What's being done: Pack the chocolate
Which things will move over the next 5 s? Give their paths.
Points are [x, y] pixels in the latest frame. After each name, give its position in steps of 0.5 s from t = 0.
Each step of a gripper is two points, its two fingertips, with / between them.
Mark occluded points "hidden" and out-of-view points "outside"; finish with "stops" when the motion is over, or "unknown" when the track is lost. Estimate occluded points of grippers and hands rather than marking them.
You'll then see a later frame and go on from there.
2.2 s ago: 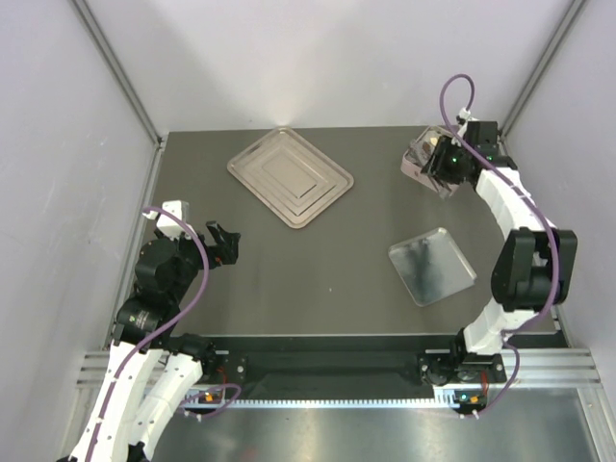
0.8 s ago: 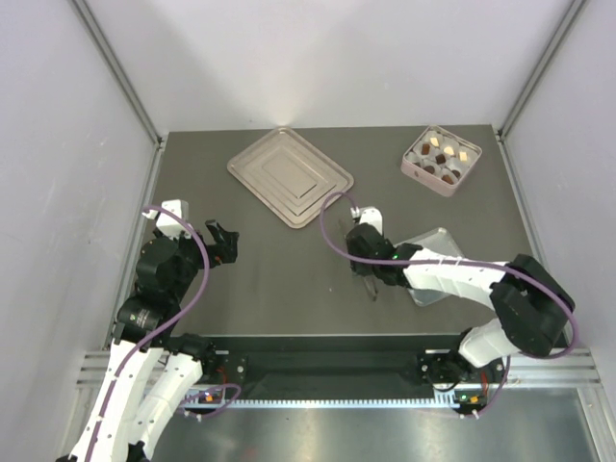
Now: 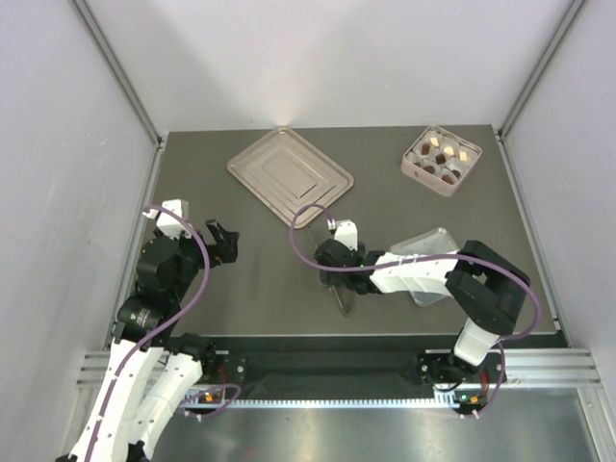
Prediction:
metal tongs: [329, 270] [338, 271] [347, 272] stops
pink tin lid with rabbit picture: [432, 267] [432, 267] [432, 267] [432, 267] [432, 267] [433, 266] [436, 255] [433, 218] [385, 168] [363, 162] [361, 159]
robot's left gripper: [202, 236]/[236, 232] [202, 236]/[236, 232] [202, 236]/[236, 232] [204, 236]/[238, 233] [204, 236]/[238, 233] [204, 236]/[238, 233] [204, 236]/[238, 233] [227, 238]/[257, 236] [286, 204]/[299, 201] [321, 169]/[321, 168] [355, 171]/[347, 169]
robot's right gripper: [325, 274]/[349, 271] [331, 275]/[359, 273] [337, 268]/[369, 267] [407, 214]/[428, 227] [422, 226]/[434, 238] [417, 226]/[425, 236] [421, 228]/[421, 228] [420, 183]/[420, 183] [385, 147]/[385, 147] [375, 143]/[375, 143] [373, 139]/[373, 139]

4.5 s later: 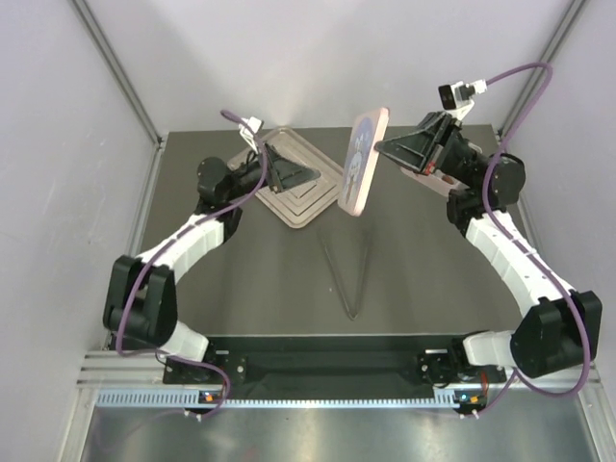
pink tin lid with rabbit picture: [363, 162] [361, 159] [366, 163] [362, 175] [354, 187] [350, 188] [371, 158] [397, 116] [421, 124] [429, 134] [436, 142]
robot's left gripper: [319, 172]/[319, 171] [355, 172]/[347, 170] [353, 175]/[349, 169] [343, 172]/[341, 168] [342, 175]/[341, 174] [338, 176]/[337, 173] [322, 174]/[318, 162] [293, 178]/[304, 169] [254, 211]/[278, 210] [249, 220]/[275, 222] [249, 221]/[275, 222]
robot's right gripper: [375, 143]/[375, 143] [373, 139]/[373, 139] [388, 140]/[388, 140] [401, 148]/[399, 151] [386, 175]/[386, 178] [377, 185]/[376, 186] [400, 154]/[399, 155] [422, 115]/[422, 116] [441, 125]/[441, 127] [450, 135]/[450, 137] [454, 143]/[454, 145]

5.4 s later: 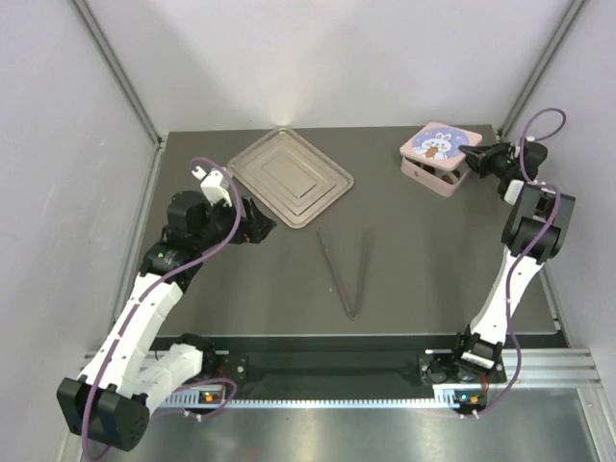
pink tin lid with rabbit picture: [441, 146] [440, 149] [444, 153] [448, 156] [455, 160] [459, 163] [465, 168] stops
pink tin box of chocolates: [441, 161] [441, 161] [443, 163] [447, 166] [453, 170] [457, 173] [463, 176] stops
robot's right gripper: [460, 150]/[460, 151] [459, 154]/[458, 156] [463, 162]/[463, 164] [468, 165]/[468, 170] [476, 169]/[477, 175] [484, 173]/[485, 181] [491, 176]/[494, 186] [496, 180]/[500, 192] [493, 177]/[499, 192] [495, 182]/[498, 187] [499, 182]/[501, 186]

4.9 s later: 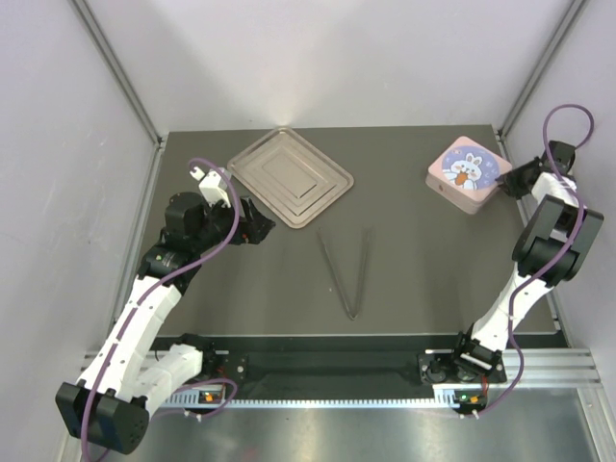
pink tin lid with rabbit picture: [470, 168] [469, 166] [462, 162] [454, 159] [456, 162] stops
pink tin box of chocolates: [468, 177] [467, 174] [460, 170] [452, 166] [455, 169] stops
robot's right gripper: [499, 182]/[501, 186] [499, 182]/[500, 186] [486, 176]/[487, 180] [478, 177]/[479, 182] [483, 179]/[488, 187] [471, 164]/[484, 175] [464, 149]/[477, 154] [470, 149]/[486, 154] [462, 151]/[470, 153] [485, 158]/[491, 160] [472, 137]/[477, 139]

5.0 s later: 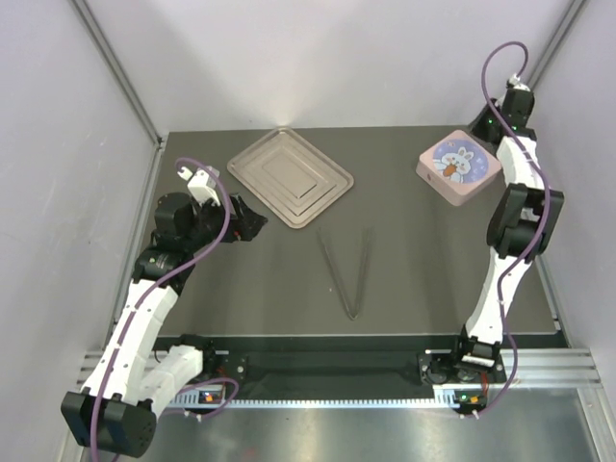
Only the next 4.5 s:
robot's right gripper: [467, 128]/[470, 129] [441, 133]/[441, 133] [450, 130]/[450, 130] [456, 137]/[456, 137] [463, 125]/[463, 125] [456, 139]/[460, 141] [464, 176]/[465, 177] [465, 178]/[465, 178] [457, 160]/[463, 162] [409, 201]/[440, 205]

